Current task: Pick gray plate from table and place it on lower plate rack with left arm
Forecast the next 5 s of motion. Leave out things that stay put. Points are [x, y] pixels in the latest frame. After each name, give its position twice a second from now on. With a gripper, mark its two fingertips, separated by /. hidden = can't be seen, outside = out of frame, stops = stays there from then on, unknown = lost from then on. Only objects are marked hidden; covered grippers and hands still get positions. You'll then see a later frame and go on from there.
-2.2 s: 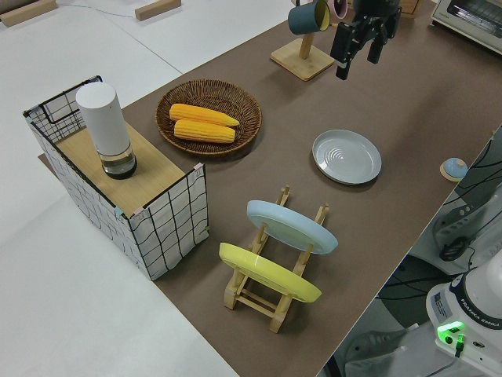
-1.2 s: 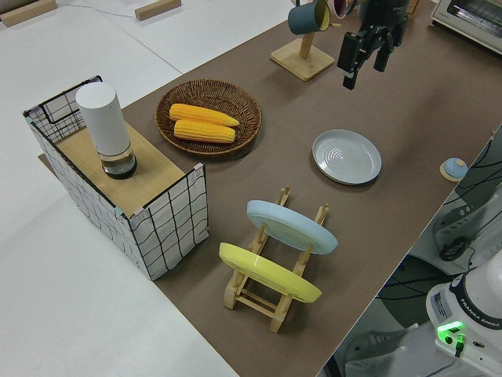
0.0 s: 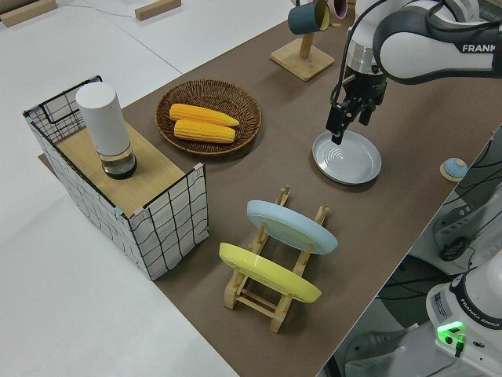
gray plate: [347, 157] [347, 157] [347, 157] [347, 157] [348, 156] [349, 156] [349, 153] [346, 148] [354, 131] [365, 111] [375, 91]
black robot gripper: [336, 142]/[363, 123] [329, 157]/[355, 138] [322, 171]/[347, 152] [318, 180]/[341, 163] [322, 177]/[337, 165] [325, 174]/[333, 167] [327, 169]/[331, 165] [326, 160]/[330, 156] [333, 142]/[337, 137] [342, 120]/[345, 116] [351, 99]/[354, 94]

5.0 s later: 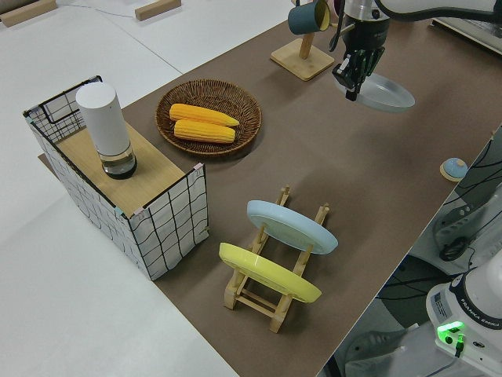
gray plate: [375, 91] [351, 99] [328, 108] [316, 100] [306, 102] [300, 120] [297, 135] [301, 147] [304, 159] [309, 168] [311, 176]
black robot gripper: [351, 99]/[354, 94] [336, 106]/[339, 101] [322, 113]/[324, 108] [324, 101]/[324, 96] [324, 101]/[323, 96] [323, 118]/[321, 114] [323, 134]/[321, 130] [328, 146]/[325, 142] [332, 158]/[329, 154] [337, 166]/[334, 162] [339, 174]/[336, 171]

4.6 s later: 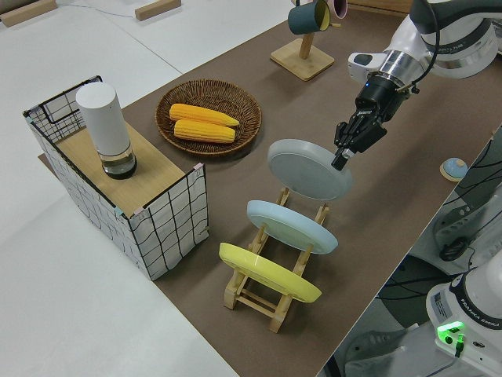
gray plate: [310, 170] [311, 178] [312, 185] [311, 188] [310, 190] stops
black robot gripper: [338, 168]/[335, 164] [340, 176]/[337, 172] [342, 183]/[338, 179] [345, 182]/[334, 178] [347, 181]/[330, 177] [349, 174]/[328, 170] [346, 142]/[334, 138] [351, 112]/[351, 104] [359, 87]/[372, 75] [360, 73]/[381, 58] [361, 60]/[388, 44]

